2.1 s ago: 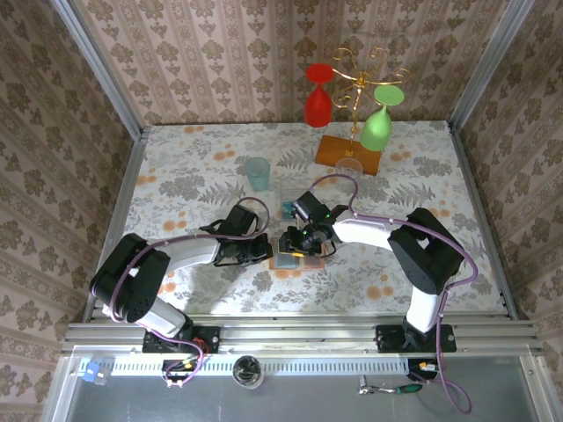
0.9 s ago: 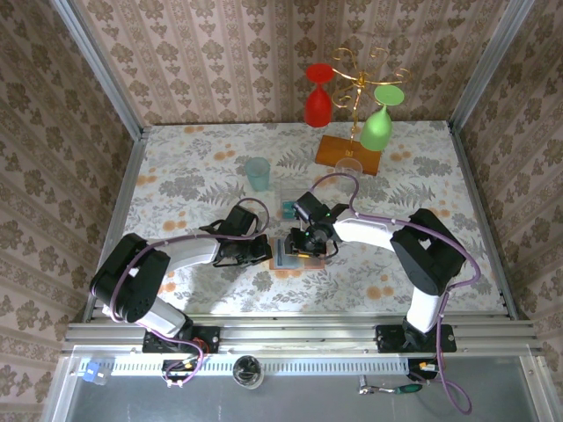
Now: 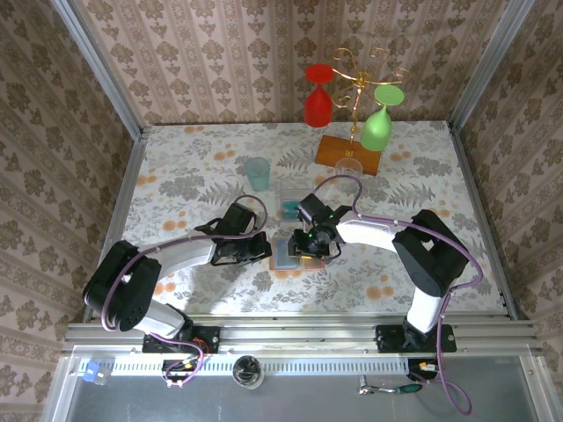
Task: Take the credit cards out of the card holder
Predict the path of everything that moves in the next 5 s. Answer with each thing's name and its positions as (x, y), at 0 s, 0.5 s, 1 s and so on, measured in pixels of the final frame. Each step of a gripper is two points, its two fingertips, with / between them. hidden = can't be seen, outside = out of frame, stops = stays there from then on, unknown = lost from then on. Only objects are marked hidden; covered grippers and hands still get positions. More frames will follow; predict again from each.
robot's left gripper: (270, 254)/(270, 253) (273, 251)/(273, 251) (272, 255)/(273, 255) (271, 256)/(271, 256) (270, 255)/(270, 255) (269, 251)/(270, 251) (278, 248)/(283, 245) (280, 249)/(284, 247) (283, 248)/(286, 246) (293, 242)/(297, 240) (305, 244)/(313, 240)
robot's right gripper: (292, 253)/(301, 255) (290, 251)/(298, 252) (285, 250)/(293, 251) (286, 251)/(293, 252) (290, 252)/(297, 253) (292, 251)/(298, 252) (293, 251)/(298, 252) (293, 251)/(298, 252) (292, 246)/(298, 248) (304, 231)/(309, 233) (315, 229)/(320, 231)

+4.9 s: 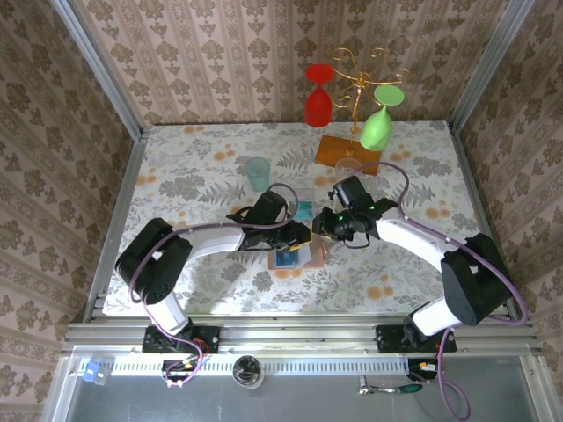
robot's left gripper: (303, 243)/(311, 239) (307, 244)/(316, 240) (289, 239)/(295, 236) (276, 251)/(276, 251) (276, 252)/(276, 252) (274, 251)/(275, 251) (273, 252)/(273, 252) (273, 252)/(273, 252) (273, 252)/(273, 252) (273, 252)/(273, 252) (274, 245)/(274, 245)
robot's right gripper: (314, 230)/(319, 232) (316, 228)/(321, 230) (308, 235)/(313, 237) (297, 241)/(302, 243) (294, 244)/(299, 246) (290, 246)/(296, 248) (289, 248)/(294, 249) (289, 248)/(294, 250) (288, 249)/(293, 251) (289, 249)/(295, 250) (289, 245)/(296, 247)

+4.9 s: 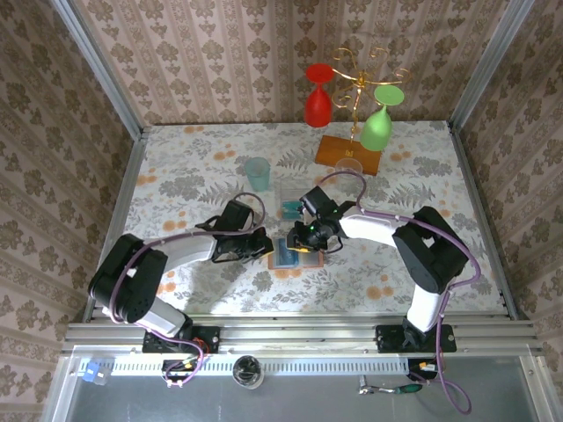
blue credit card: (287, 251) (287, 251) (287, 251) (287, 251) (287, 251) (287, 251) (288, 251) (289, 250) (296, 248) (303, 246) (305, 238)
robot's right gripper: (289, 246)/(296, 248) (290, 243)/(297, 245) (291, 244)/(297, 245) (293, 249)/(300, 251) (292, 249)/(299, 250) (292, 249)/(297, 250) (293, 249)/(296, 250) (296, 247)/(297, 248) (302, 244)/(303, 244) (308, 243)/(309, 243) (308, 234)/(308, 234)

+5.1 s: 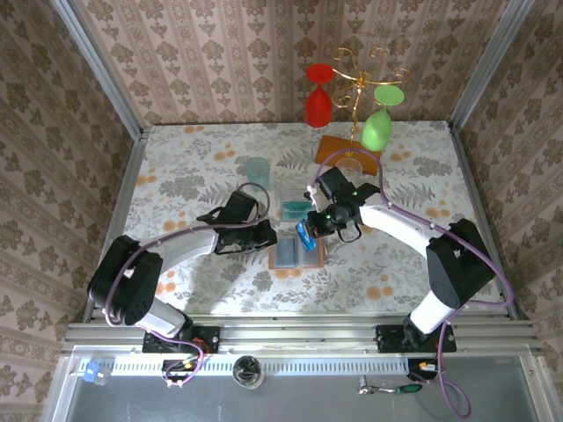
blue credit card: (305, 236) (308, 218) (302, 197) (298, 192) (297, 192) (297, 194) stops
robot's left gripper: (276, 241)/(276, 241) (264, 241)/(266, 240) (257, 241)/(259, 240) (251, 243)/(253, 241) (247, 241)/(250, 240) (248, 242)/(250, 240) (248, 242)/(250, 240) (248, 241)/(251, 239) (262, 245)/(264, 244) (270, 250)/(271, 250) (270, 254)/(270, 254)
robot's right gripper: (309, 231)/(309, 231) (311, 214)/(311, 214) (304, 190)/(304, 190) (299, 185)/(299, 185) (298, 192)/(298, 187) (296, 180)/(296, 178) (296, 187)/(297, 182) (297, 177)/(299, 171) (299, 196)/(305, 194) (297, 223)/(304, 223) (296, 234)/(302, 236)

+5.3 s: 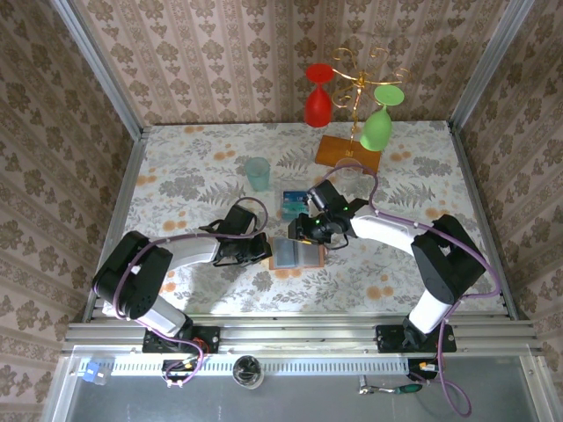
robot's left gripper: (270, 255)/(270, 255) (270, 255)/(270, 255) (269, 254)/(270, 254) (269, 254)/(270, 254) (269, 254)/(270, 254) (269, 254)/(269, 254) (272, 245)/(276, 243) (281, 246)/(286, 243) (281, 247)/(287, 244) (283, 249)/(287, 247) (285, 246)/(289, 244)
robot's right gripper: (290, 237)/(298, 239) (284, 242)/(293, 244) (282, 248)/(291, 250) (282, 250)/(290, 252) (288, 252)/(296, 254) (289, 252)/(297, 253) (293, 252)/(300, 254) (295, 250)/(300, 252) (295, 250)/(300, 252) (294, 249)/(300, 252) (297, 238)/(303, 240)

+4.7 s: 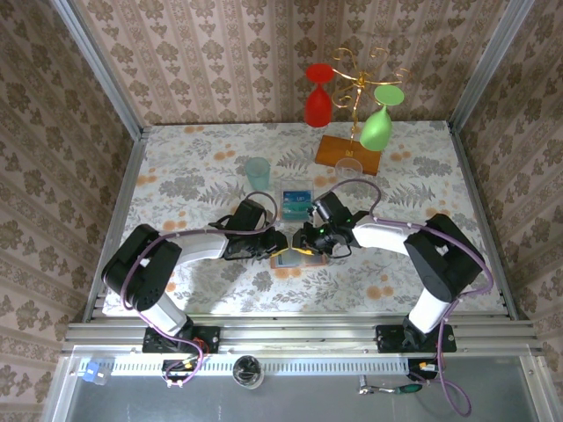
robot's left gripper: (283, 249)/(288, 246) (290, 243)/(294, 241) (302, 241)/(310, 237) (306, 242)/(315, 237) (295, 239)/(304, 234) (279, 246)/(285, 242) (280, 249)/(283, 247) (277, 250)/(280, 248) stops
robot's right gripper: (294, 246)/(299, 248) (303, 238)/(309, 240) (315, 233)/(321, 236) (319, 233)/(325, 236) (314, 238)/(320, 241) (295, 241)/(302, 243) (295, 242)/(301, 244) (293, 247)/(299, 249) (291, 245)/(297, 248) stops

